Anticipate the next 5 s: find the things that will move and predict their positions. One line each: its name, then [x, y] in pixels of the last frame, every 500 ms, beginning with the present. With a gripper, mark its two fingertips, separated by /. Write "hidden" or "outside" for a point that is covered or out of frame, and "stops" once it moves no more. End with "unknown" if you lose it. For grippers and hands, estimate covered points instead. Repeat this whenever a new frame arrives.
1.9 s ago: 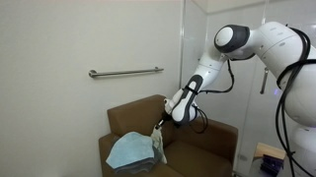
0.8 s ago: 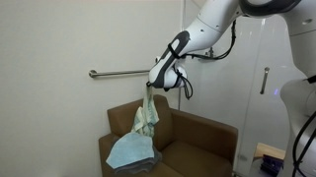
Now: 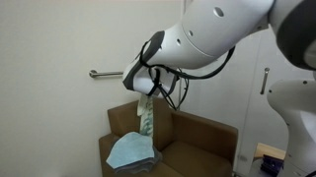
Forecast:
cream patterned towel: [146, 117] [151, 123] [156, 128] [160, 116] [172, 97] [186, 82] [189, 71] [199, 71] [189, 69] [195, 69] [217, 71]
gripper: [148, 75]/[148, 75] [167, 80]/[166, 80] [163, 86]/[163, 87] [151, 70]/[150, 70] [179, 34]/[178, 33] [190, 25]/[189, 24] [202, 6]/[201, 6] [199, 2]/[199, 2] [197, 4]/[196, 4] [215, 7]/[214, 7] [227, 13]/[226, 13]

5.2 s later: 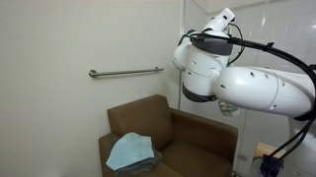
cream patterned towel: [226, 71] [217, 75] [223, 74] [215, 78] [217, 92] [201, 93] [191, 97] [180, 100] [172, 108] [176, 128] [176, 129]
gripper: [227, 15]/[226, 15] [228, 16]/[227, 16] [223, 12]/[222, 12] [229, 20]/[228, 20] [210, 39]/[210, 39] [203, 50]/[202, 50] [189, 63]/[188, 63] [171, 79]/[170, 79] [159, 83]/[159, 83] [168, 83]/[163, 85] [175, 70]/[167, 74]

